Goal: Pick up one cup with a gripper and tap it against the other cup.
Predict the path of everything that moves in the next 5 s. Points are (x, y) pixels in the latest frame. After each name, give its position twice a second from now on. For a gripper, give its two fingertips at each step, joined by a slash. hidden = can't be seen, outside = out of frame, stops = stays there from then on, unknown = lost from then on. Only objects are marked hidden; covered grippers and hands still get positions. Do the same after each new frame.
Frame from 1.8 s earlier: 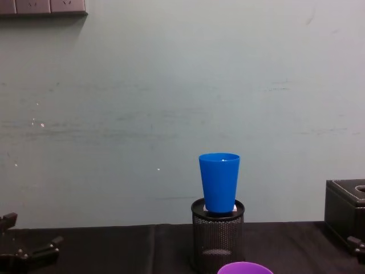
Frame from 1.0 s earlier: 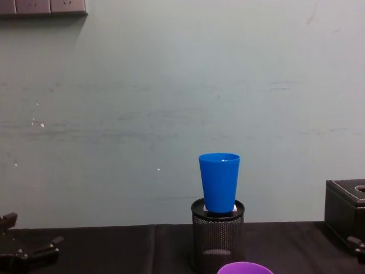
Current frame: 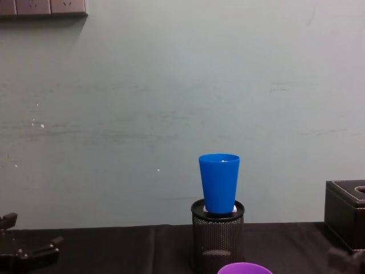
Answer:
purple plastic cup: (244, 273) (244, 273) (244, 273) (244, 273) (244, 273) (245, 273) (243, 240) (239, 212) (236, 204) stops
robot's right gripper: outside/(326, 260) outside outside/(262, 266) outside/(254, 269) outside/(253, 268) outside/(248, 272) (222, 233)/(246, 215) (214, 189)/(238, 176) stops

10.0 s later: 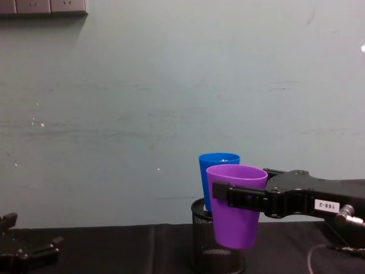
purple plastic cup: (236, 205) (236, 205) (221, 203) (218, 198) (221, 191) (223, 185) (223, 181) (224, 176) (226, 174) stops
robot's right gripper: (214, 190)/(238, 177) (214, 190)/(237, 177) (201, 191)/(223, 180) (199, 184)/(220, 175) (204, 177)/(226, 168) (204, 170)/(226, 161) (206, 164)/(228, 157) (206, 162)/(228, 154) (208, 160)/(230, 153) stops

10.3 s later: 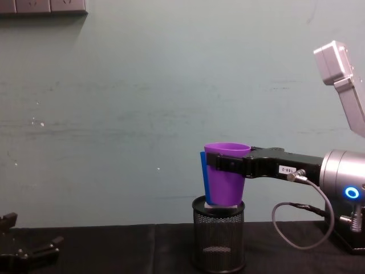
purple plastic cup: (226, 173) (225, 162) (228, 183) (245, 241) (253, 273) (252, 273) (257, 273) stops
robot's right gripper: (209, 159)/(231, 152) (206, 146)/(228, 139) (208, 167)/(230, 157) (224, 229)/(246, 212) (231, 266)/(254, 246) outside/(253, 258) outside/(258, 260) outside/(263, 265) outside/(262, 266) outside/(265, 256) (271, 186)/(309, 170)

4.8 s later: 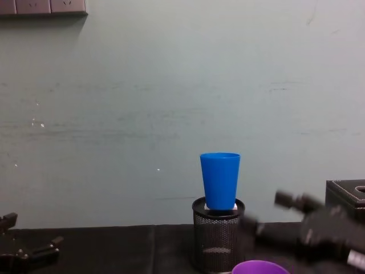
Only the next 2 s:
robot's right gripper: (242, 217)/(278, 193) (305, 197)/(348, 185) (314, 220)/(358, 209) stops

